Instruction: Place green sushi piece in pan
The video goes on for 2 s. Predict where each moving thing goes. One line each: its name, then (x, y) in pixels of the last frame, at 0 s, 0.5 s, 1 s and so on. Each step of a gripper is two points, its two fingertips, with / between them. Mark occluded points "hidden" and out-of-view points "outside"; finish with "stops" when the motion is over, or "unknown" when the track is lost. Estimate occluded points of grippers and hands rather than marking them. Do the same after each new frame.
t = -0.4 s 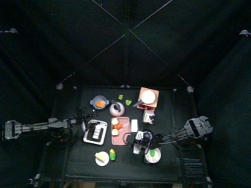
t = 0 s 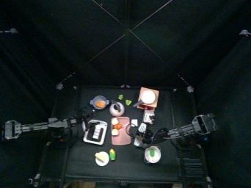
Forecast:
right gripper: (135, 139)/(138, 127) (144, 109)/(153, 101) (144, 101)/(153, 96) (143, 97)/(152, 94) (143, 98)/(152, 94)

